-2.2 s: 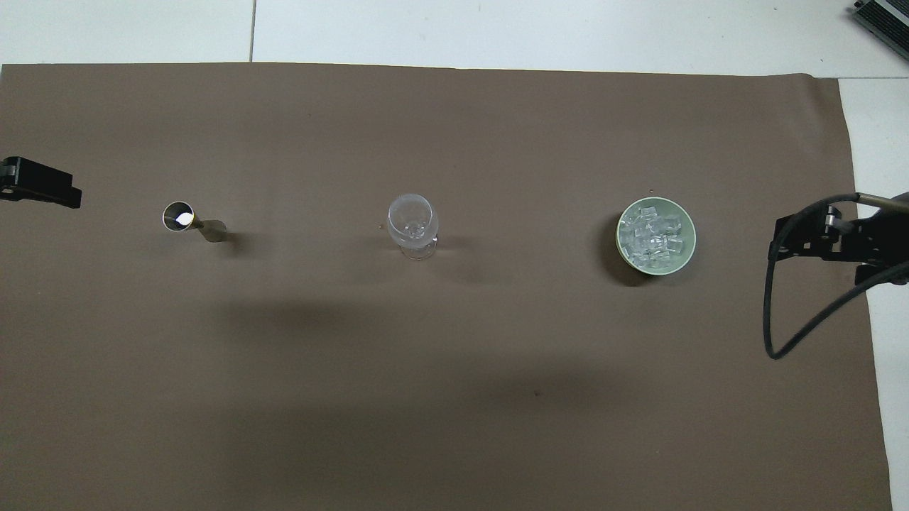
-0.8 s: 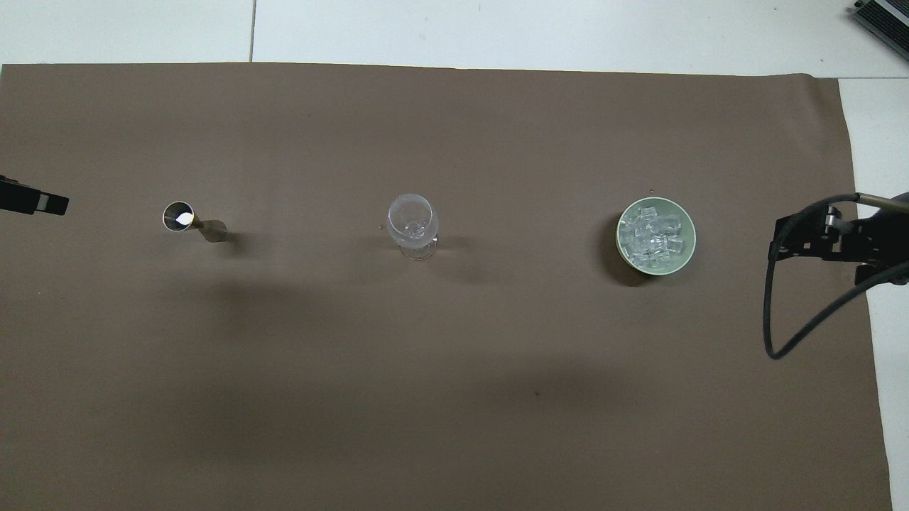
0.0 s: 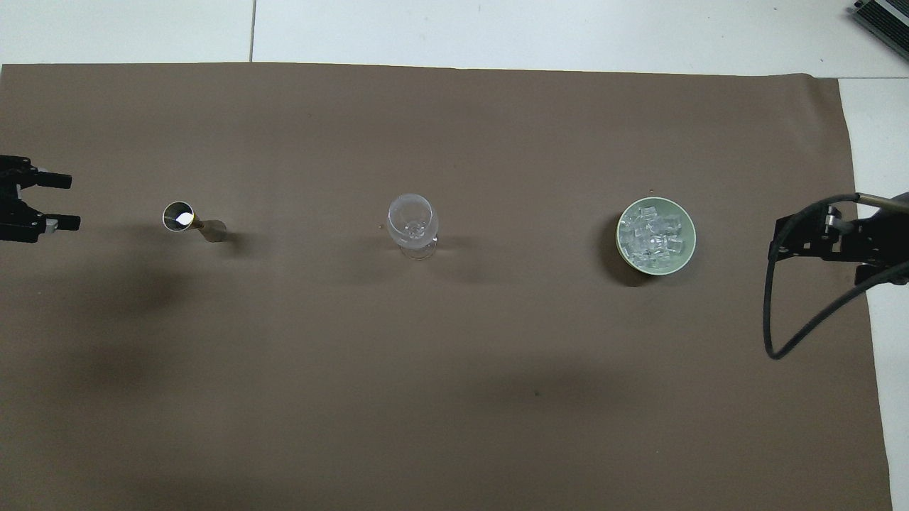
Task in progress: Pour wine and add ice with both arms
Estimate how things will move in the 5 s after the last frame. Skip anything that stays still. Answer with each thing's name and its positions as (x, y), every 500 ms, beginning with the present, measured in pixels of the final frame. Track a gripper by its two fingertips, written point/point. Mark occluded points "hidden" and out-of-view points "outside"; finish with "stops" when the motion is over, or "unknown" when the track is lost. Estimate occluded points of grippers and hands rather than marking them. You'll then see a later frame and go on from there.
robot's left gripper: (75, 221)/(67, 183) (111, 221)/(107, 182) (144, 236)/(147, 199) (176, 235)/(178, 201) (183, 234)/(186, 203) (189, 235)/(191, 202) (199, 237)/(201, 206) (205, 236)/(207, 210) (205, 236)/(206, 211) (205, 233)/(206, 214) (207, 228)/(208, 216)

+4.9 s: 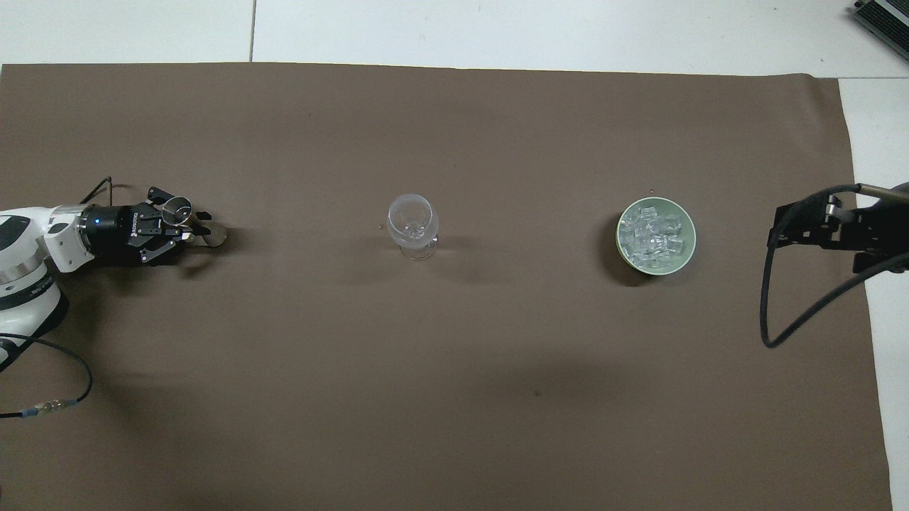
metal jigger: (193, 221) (198, 212) (221, 195) (274, 195) (300, 188) (316, 181) (330, 187) (342, 194) (353, 196) (359, 204) (358, 209)
robot's left gripper: (206, 229)/(207, 217) (208, 219)/(209, 206) (236, 204)/(238, 191) (292, 211)/(296, 197) (314, 193)/(316, 179) (328, 191)/(330, 176) (339, 200)/(341, 186) (349, 207)/(351, 193) (365, 208)/(366, 194) (360, 218)/(362, 204) (358, 220)/(360, 206)

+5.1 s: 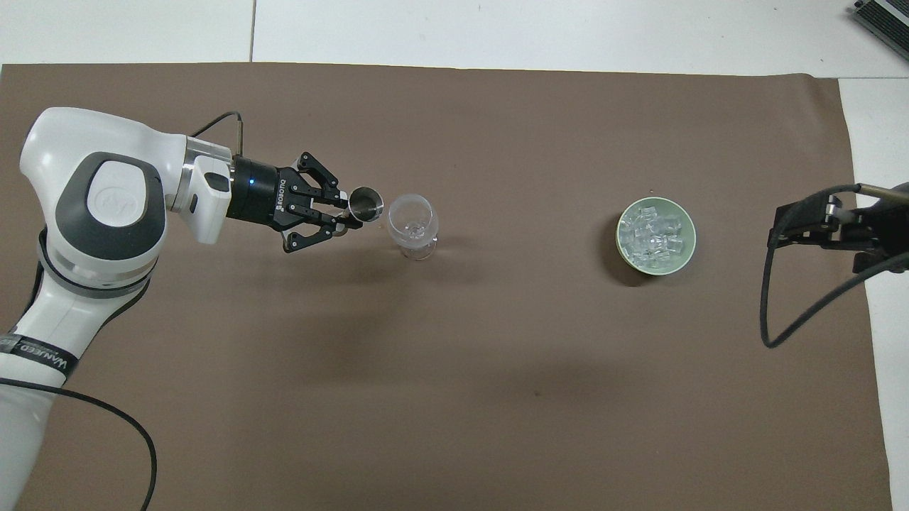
metal jigger: (358, 210) (361, 210) (370, 211) stops

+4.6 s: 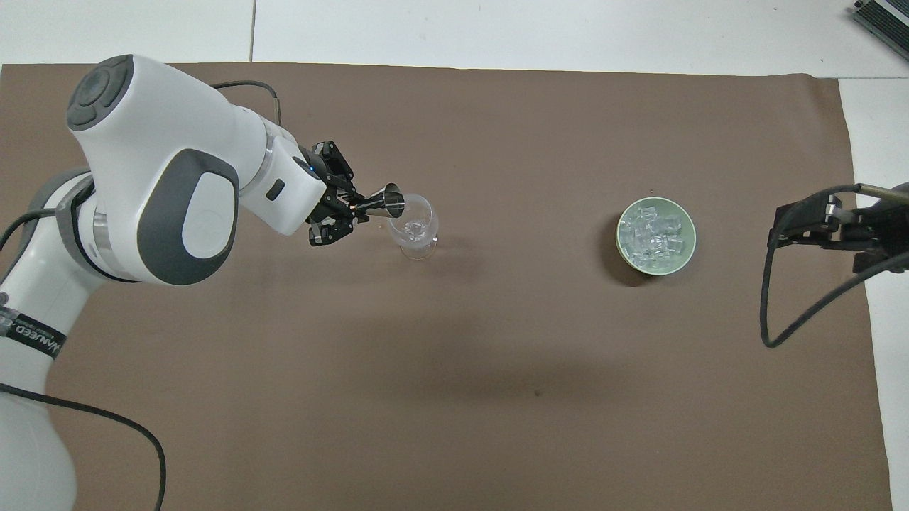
metal jigger: (374, 206) (374, 206) (375, 207) (377, 208) (379, 208) (381, 210) hidden hidden (284, 176) (224, 173) (146, 191)
robot's left gripper: (363, 217)/(363, 203) (361, 217)/(361, 203) (361, 219)/(360, 204) (361, 217)/(361, 203) (363, 219)/(362, 204) (360, 221)/(360, 207) (346, 219)/(345, 204) (344, 217)/(343, 203) (299, 201)/(297, 187) (219, 184)/(220, 171) (155, 204)/(155, 191)

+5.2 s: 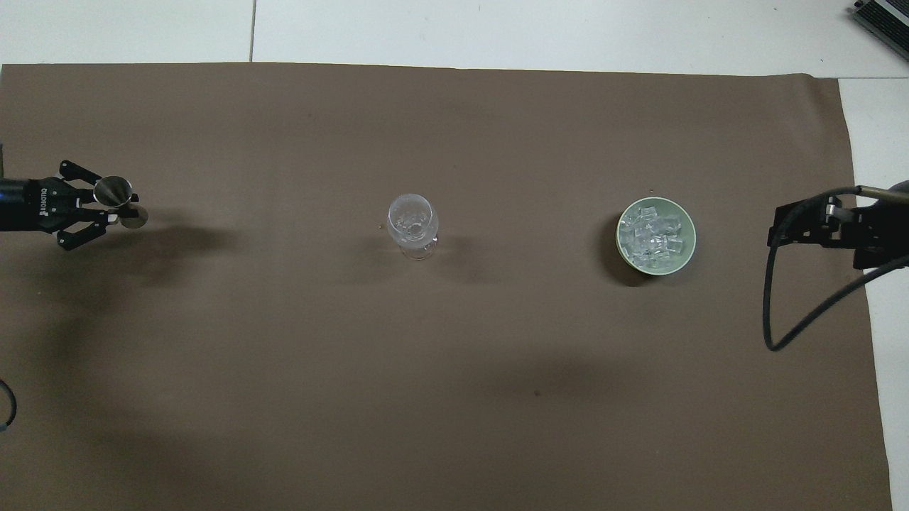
metal jigger: (121, 202) (109, 224) (117, 232) (118, 236) stops
clear ice cube: (648, 233) (648, 233) (648, 233) (648, 233) (648, 233) (648, 233) (646, 230) (651, 221) (669, 211) (688, 210) (693, 219)
robot's left gripper: (136, 211)/(136, 199) (126, 229)/(125, 217) (132, 240)/(132, 228) (133, 243)/(132, 232) (133, 246)/(132, 230) (122, 256)/(120, 226) (98, 269)/(98, 218) (30, 262)/(34, 206) (28, 221)/(32, 158) (95, 190)/(74, 132) (138, 160)/(74, 138)
robot's right gripper: (855, 258)/(774, 238) (823, 227)/(748, 212) (749, 210)/(688, 199) (702, 229)/(648, 223) (684, 227)/(633, 223) (674, 227)/(637, 225) (662, 224)/(644, 223) (670, 215)/(652, 214) (694, 211)/(673, 209) (718, 214)/(695, 211) (718, 223)/(696, 219)

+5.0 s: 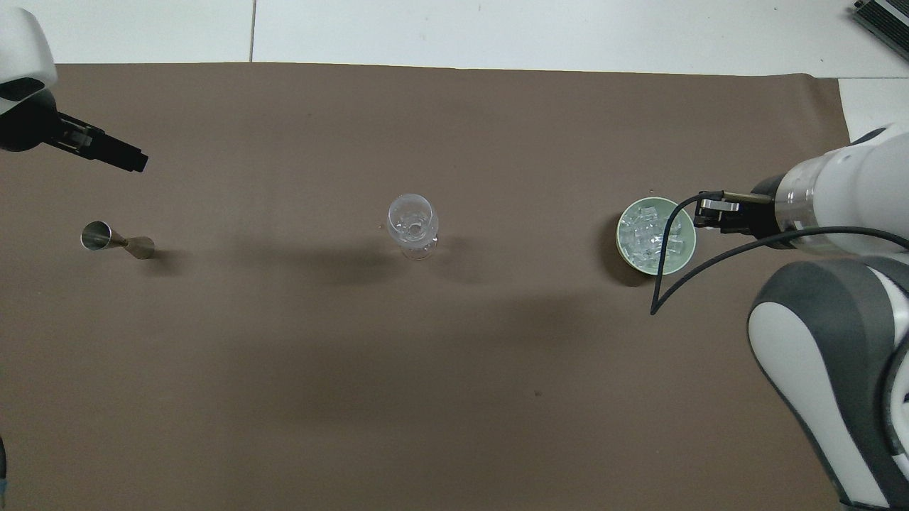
clear ice cube: (700, 220) (610, 209) hidden hidden hidden hidden hidden hidden hidden (412, 226) (412, 226)
robot's left gripper: (140, 162)/(78, 137) (112, 175)/(36, 170) (119, 186)/(41, 186) (129, 189)/(51, 188) (131, 188)/(53, 188) (129, 180)/(52, 180) (135, 181)/(59, 181) (130, 180)/(55, 181) stops
robot's right gripper: (721, 224)/(698, 219) (629, 217)/(606, 209) (520, 199)/(500, 188) (444, 232)/(423, 222) (426, 228)/(406, 218) (417, 225)/(398, 215) (416, 225)/(397, 215) (416, 225)/(397, 215) (419, 226)/(395, 213) (472, 215)/(411, 182) (551, 220)/(487, 187)

